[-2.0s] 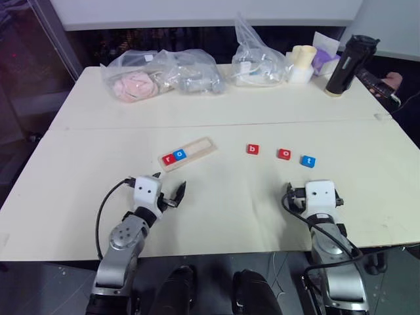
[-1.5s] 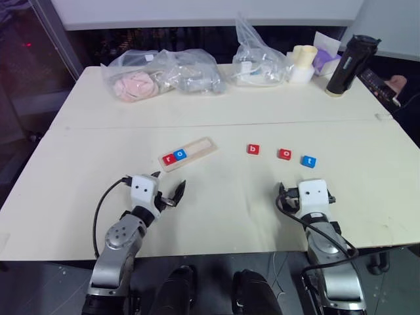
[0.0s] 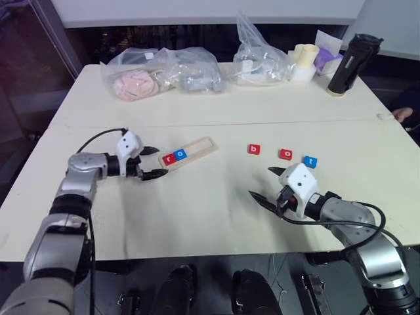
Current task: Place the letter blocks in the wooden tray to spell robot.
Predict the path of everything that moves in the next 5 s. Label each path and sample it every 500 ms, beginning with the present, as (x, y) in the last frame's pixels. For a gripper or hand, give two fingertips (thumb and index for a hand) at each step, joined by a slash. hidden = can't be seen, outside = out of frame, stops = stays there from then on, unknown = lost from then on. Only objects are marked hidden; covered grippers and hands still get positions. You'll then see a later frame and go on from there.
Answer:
wooden tray: (188, 154) (189, 154) (190, 154) (192, 154) (220, 176) (237, 193) (235, 193) (232, 192) stops
red letter r block: (169, 159) (171, 159) (172, 159) (173, 159) (198, 177) (212, 191) (210, 191) (207, 191) stops
blue letter o block: (180, 155) (181, 155) (183, 154) (184, 154) (211, 175) (226, 190) (224, 190) (221, 190) stops
blue letter t block: (310, 162) (310, 162) (311, 163) (311, 163) (313, 163) (312, 162) (308, 161) (305, 160) (301, 158) stops
left gripper: (159, 150)/(169, 171) (162, 152)/(171, 171) (165, 153)/(173, 171) (167, 154)/(175, 171) (195, 170)/(196, 191) (210, 182)/(209, 205) (205, 182)/(205, 206) (200, 181)/(201, 207) (186, 182)/(188, 208) (179, 183)/(183, 211) (180, 182)/(186, 209)
right gripper: (249, 191)/(268, 169) (249, 190)/(269, 168) (250, 189)/(271, 167) (251, 188)/(272, 166) (253, 185)/(274, 163) (257, 182)/(280, 162) (254, 174)/(278, 157) (250, 166)/(276, 151) (246, 157)/(275, 146) (233, 149)/(264, 144) (239, 148)/(261, 147)
human hand: (399, 121)/(394, 116) (398, 122)/(393, 117) (397, 123)/(392, 118) (396, 121)/(392, 117) (396, 121)/(392, 117) (394, 120)/(390, 116) (395, 122)/(390, 116) (396, 125)/(389, 117) (397, 128)/(388, 119) (400, 128)/(392, 119) (393, 123)/(385, 116)

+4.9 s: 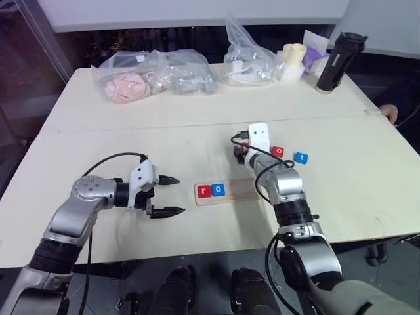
red letter b block: (247, 148) (258, 152) (284, 176) (289, 185) (288, 190) (288, 190) (280, 186) (247, 184) (236, 186) (234, 188) (234, 191)
right gripper: (236, 147)/(260, 146) (252, 152)/(265, 152) (278, 176)/(291, 176) (281, 186)/(295, 176) (279, 192)/(293, 170) (283, 206)/(287, 180) (277, 195)/(279, 178) (246, 191)/(246, 176) (235, 193)/(234, 178) (233, 195)/(233, 180) (232, 200)/(230, 177)
human hand: (392, 123)/(385, 116) (393, 120)/(385, 114) (392, 119)/(385, 113) (391, 119)/(385, 113) (391, 119)/(385, 114) (391, 119)/(384, 113) (390, 119)/(384, 113) (388, 116)/(383, 111) stops

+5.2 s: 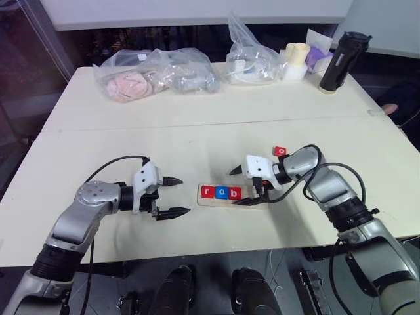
red letter o block: (280, 152) hidden (280, 152) (280, 152) (285, 169) (291, 185) (294, 197) (295, 200) (297, 200) (288, 193) (267, 186)
left gripper: (184, 182)/(192, 209) (184, 182)/(192, 209) (187, 182)/(195, 210) (189, 184)/(196, 211) stops
right gripper: (232, 203)/(229, 174) (238, 180)/(239, 153) (256, 155)/(275, 139) (265, 150)/(295, 148) (274, 167)/(297, 166) (282, 184)/(300, 184) (283, 195)/(300, 185) (284, 203)/(296, 178) (293, 211)/(296, 188) (285, 201)/(287, 185) (264, 194)/(265, 179)
human hand: (387, 114)/(382, 110) (387, 114)/(382, 109) (386, 113)/(382, 109) (385, 112)/(380, 108) (385, 112)/(380, 108) (385, 113)/(380, 108) (386, 114)/(382, 109) (391, 117)/(385, 111) (393, 119)/(387, 113) stops

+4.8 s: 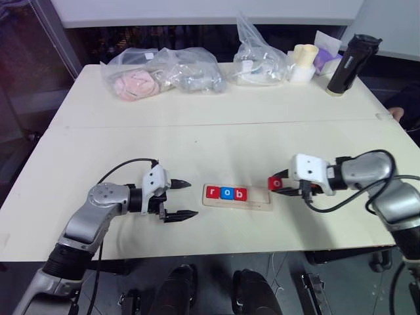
red letter o block: (275, 183) (255, 191) (253, 193) (253, 195) (255, 200) (255, 198) stops
blue letter t block: hidden (309, 161) (309, 161) (309, 161) (309, 161) (309, 161) hidden (309, 161) (307, 159) (310, 161) (299, 198)
right gripper: (272, 191)/(273, 175) (252, 199)/(253, 184) (249, 201)/(250, 186) (249, 202)/(250, 187) (250, 208)/(251, 179) (255, 204)/(255, 175) (265, 189)/(270, 160) (288, 153)/(318, 142) (297, 158)/(319, 157) (303, 161)/(318, 160) (292, 198)/(306, 198)
human hand: (397, 121)/(390, 114) (394, 117)/(388, 112) (397, 121)/(390, 114) (396, 120)/(390, 113) (395, 119)/(389, 113) (396, 119)/(390, 113) (396, 119)/(390, 114) (394, 117)/(388, 112) (390, 116)/(385, 110) stops

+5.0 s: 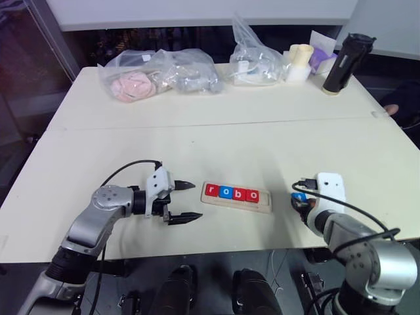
blue letter t block: (299, 198) (299, 204) (301, 205) (301, 205) (287, 194) (277, 195) (268, 199) (267, 199) (267, 199) (266, 200) (263, 192)
right gripper: (292, 198)/(306, 198) (288, 201)/(320, 192) (293, 217)/(300, 188) (299, 216)/(301, 188) (286, 202)/(288, 185) (276, 203)/(278, 188) (268, 207)/(268, 192) (267, 207)/(267, 192) (265, 210)/(266, 187) (265, 222)/(267, 193) (262, 207)/(268, 180)

